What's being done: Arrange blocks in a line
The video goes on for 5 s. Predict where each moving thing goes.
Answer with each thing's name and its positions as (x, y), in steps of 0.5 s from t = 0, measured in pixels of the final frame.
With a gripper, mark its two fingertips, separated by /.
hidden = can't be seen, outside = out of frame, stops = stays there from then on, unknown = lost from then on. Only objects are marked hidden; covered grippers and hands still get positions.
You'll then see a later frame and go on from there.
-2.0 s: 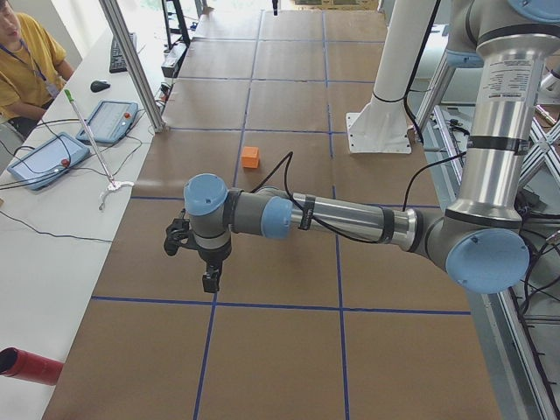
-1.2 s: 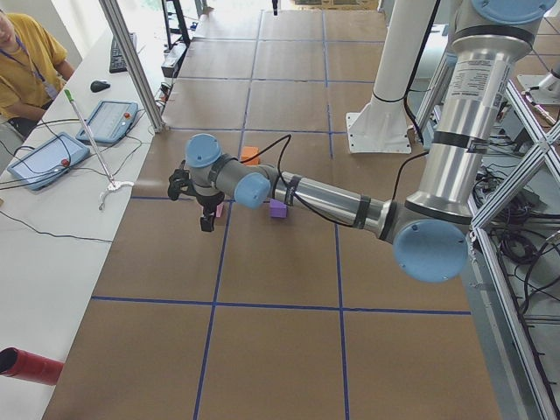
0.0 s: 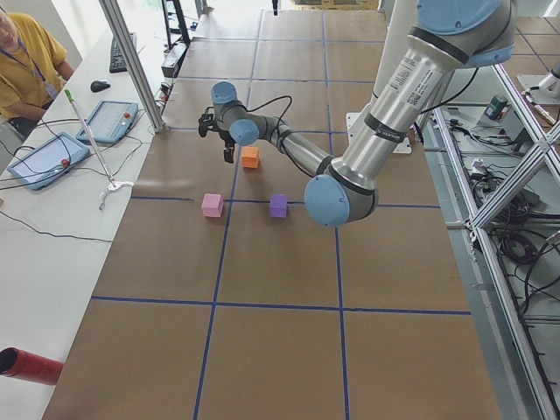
orange block: (250, 157) (250, 157) (250, 157) (250, 157) (250, 157) (250, 157) (241, 157) (235, 170) (237, 192) (241, 197) (245, 200)
robot's left gripper: (232, 162)/(235, 144) (240, 158)/(243, 141) (239, 159)/(242, 143) (245, 162)/(248, 146) (248, 165)/(251, 150) (250, 166)/(253, 158) (240, 160)/(243, 152) (228, 178)/(231, 169) (234, 199)/(236, 189) (238, 206)/(238, 195) (245, 206)/(246, 196)

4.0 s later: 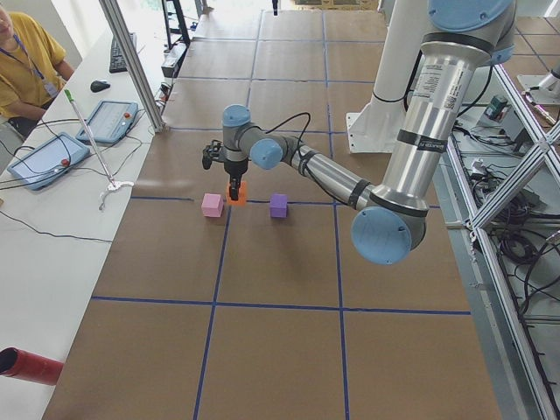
orange block: (237, 193) (241, 197) (245, 200) (247, 202) stops
robot's left gripper: (234, 200)/(237, 189) (238, 206)/(238, 195) (245, 206)/(247, 196) (249, 208)/(250, 197) (249, 211)/(251, 201) (249, 213)/(251, 202) (249, 215)/(251, 200) (248, 214)/(250, 197) (247, 211)/(249, 193) (248, 207)/(250, 189) (238, 200)/(241, 181)

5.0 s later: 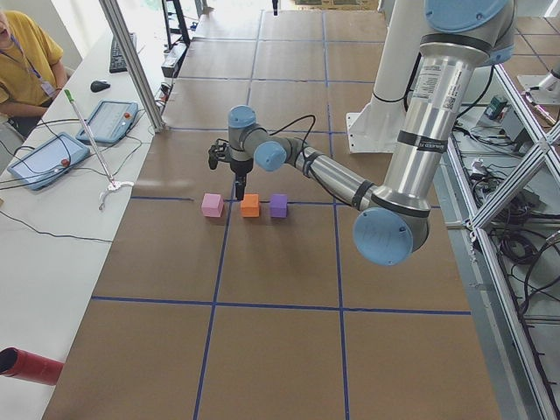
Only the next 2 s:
robot's left gripper: (240, 200)/(243, 181) (207, 220)/(214, 199) (214, 265)/(220, 236) (241, 295)/(246, 264) (240, 307)/(245, 275)

